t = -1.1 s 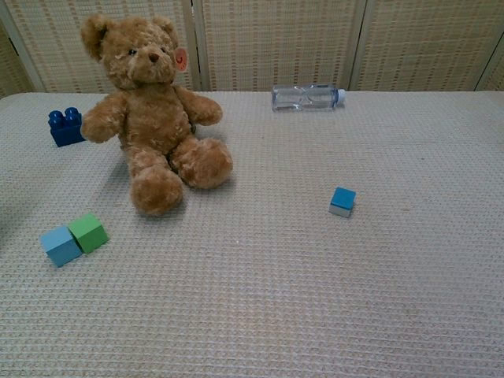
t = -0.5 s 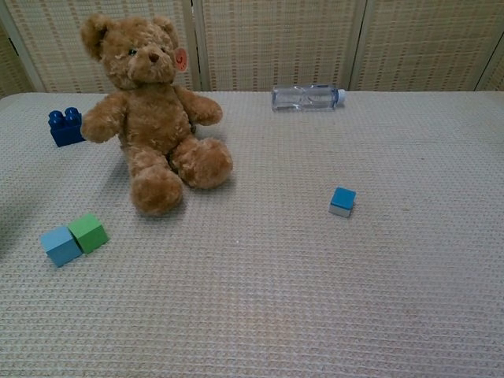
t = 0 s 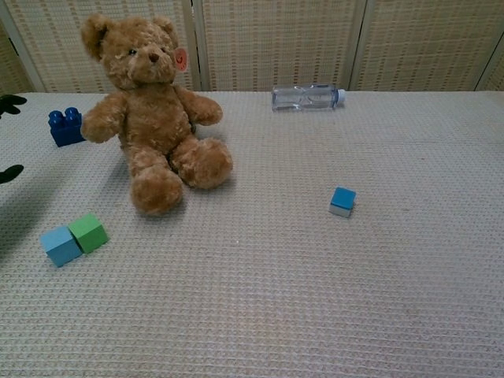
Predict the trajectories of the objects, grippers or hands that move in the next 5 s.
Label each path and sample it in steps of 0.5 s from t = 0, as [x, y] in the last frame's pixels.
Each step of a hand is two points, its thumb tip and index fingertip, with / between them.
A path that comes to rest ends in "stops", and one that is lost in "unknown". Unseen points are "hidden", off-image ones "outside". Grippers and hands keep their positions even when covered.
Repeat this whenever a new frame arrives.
robot hand: [22, 167]/[25, 100] [46, 155]/[45, 103] [66, 151]/[65, 115] [84, 145]/[81, 112] [103, 147]/[96, 107] [111, 140]/[101, 105] [103, 128]/[96, 102] [103, 141]/[94, 115] [105, 131]/[98, 106] [107, 137]/[99, 112] [106, 138]/[99, 112]

